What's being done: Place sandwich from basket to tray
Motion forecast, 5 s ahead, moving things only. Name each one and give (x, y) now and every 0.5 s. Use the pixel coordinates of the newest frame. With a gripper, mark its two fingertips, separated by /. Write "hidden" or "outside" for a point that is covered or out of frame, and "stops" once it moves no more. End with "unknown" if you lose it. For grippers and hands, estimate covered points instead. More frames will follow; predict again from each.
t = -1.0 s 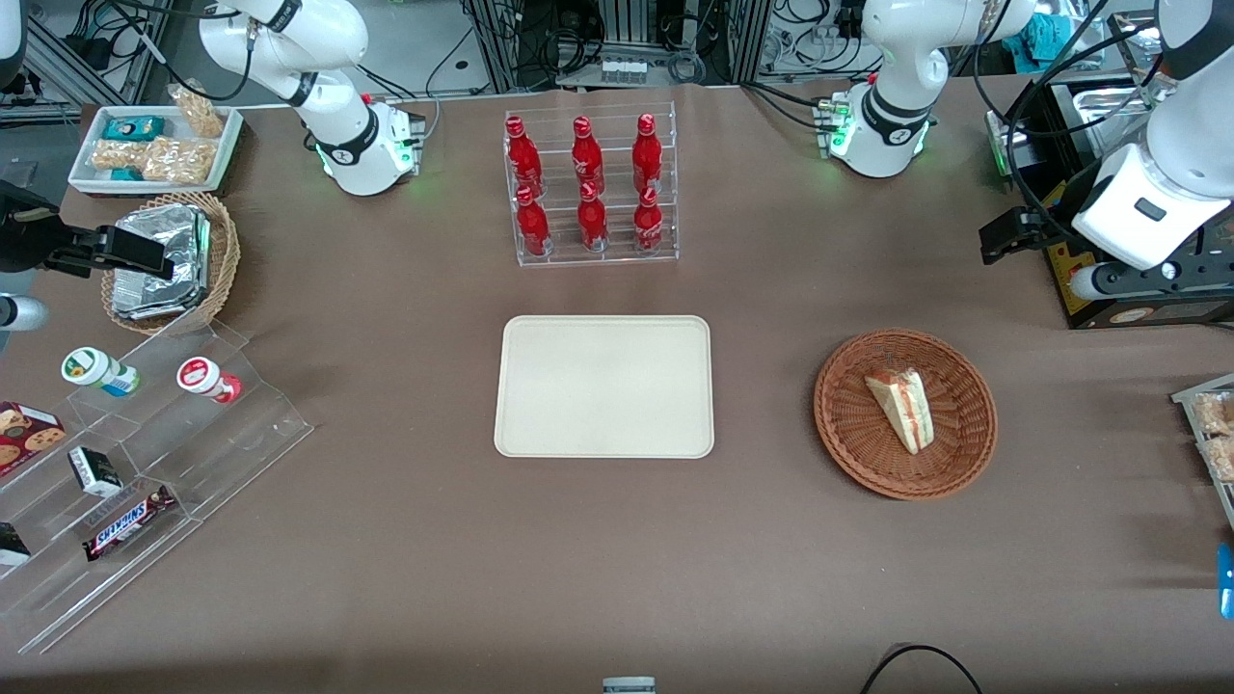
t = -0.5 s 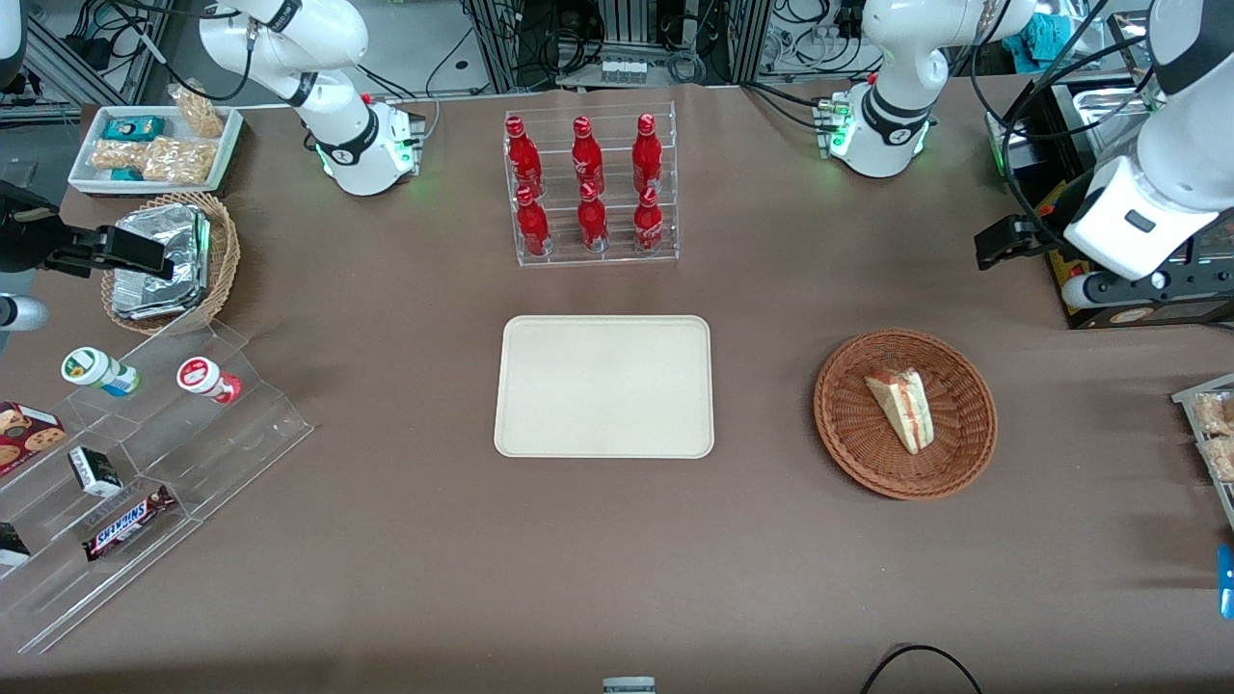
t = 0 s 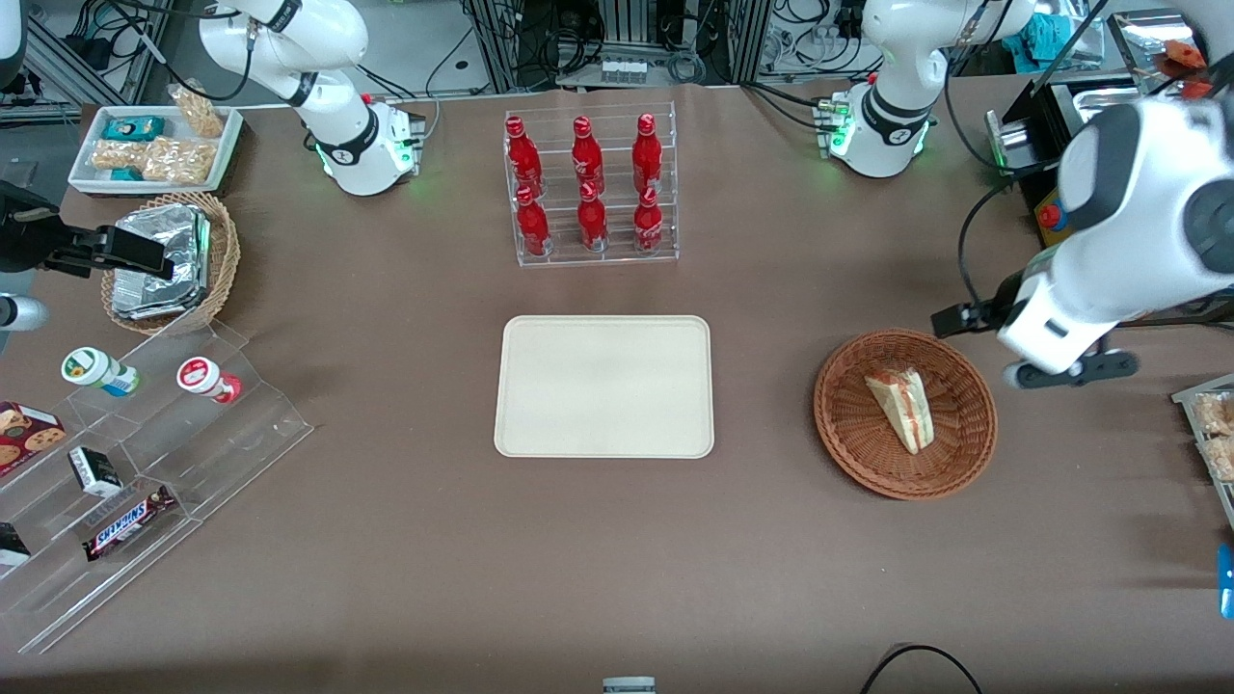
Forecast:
triangular sandwich: (900, 409) (900, 409) (900, 409) (899, 411) (898, 413) (894, 413) (812, 375) (660, 335) (612, 349) (607, 352) (603, 355)
gripper: (940, 331)/(1006, 322) (909, 370)/(963, 350) (900, 397)/(947, 375) (883, 407)/(928, 384) (876, 403)/(914, 384) (889, 400)/(900, 394) (816, 356)/(825, 354) (649, 293)/(659, 293) (601, 325)/(611, 324) (586, 338)/(617, 336) (578, 342)/(628, 339)

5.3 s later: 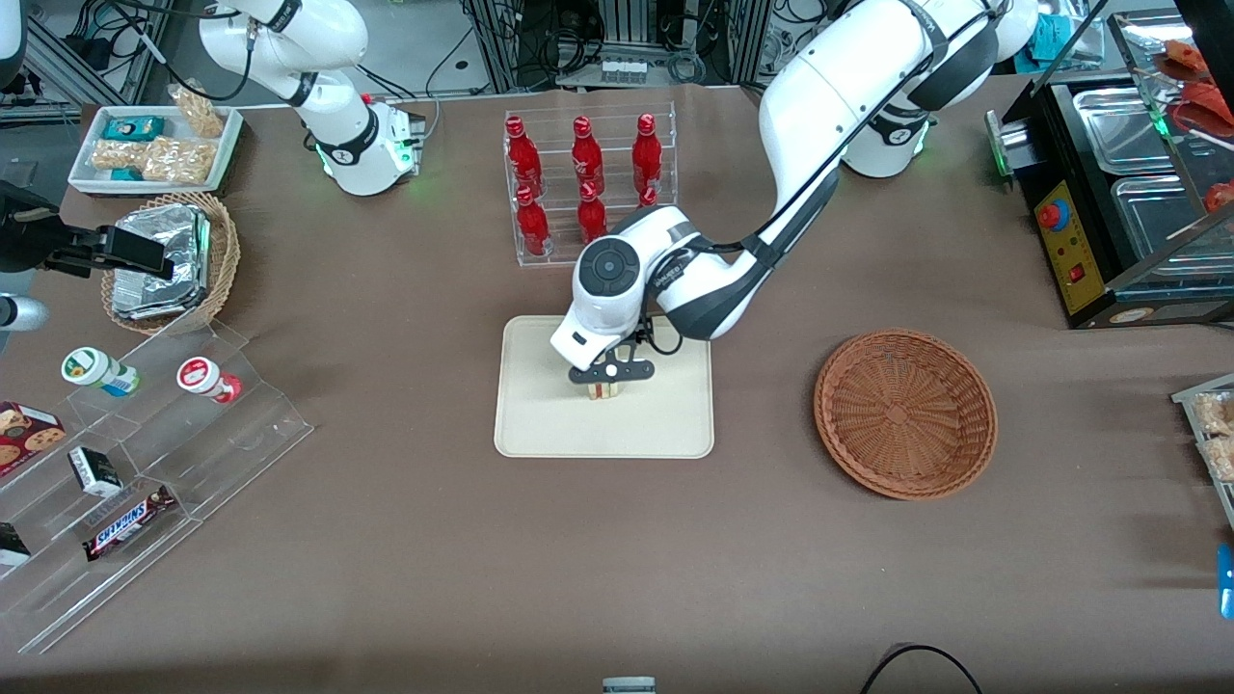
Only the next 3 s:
gripper: (580, 349)/(631, 345) (626, 378)/(681, 366) (770, 370)/(833, 354) (943, 324)/(1018, 318) (997, 283)/(1078, 279) (1010, 246)/(1094, 241) (1027, 238)/(1108, 232)

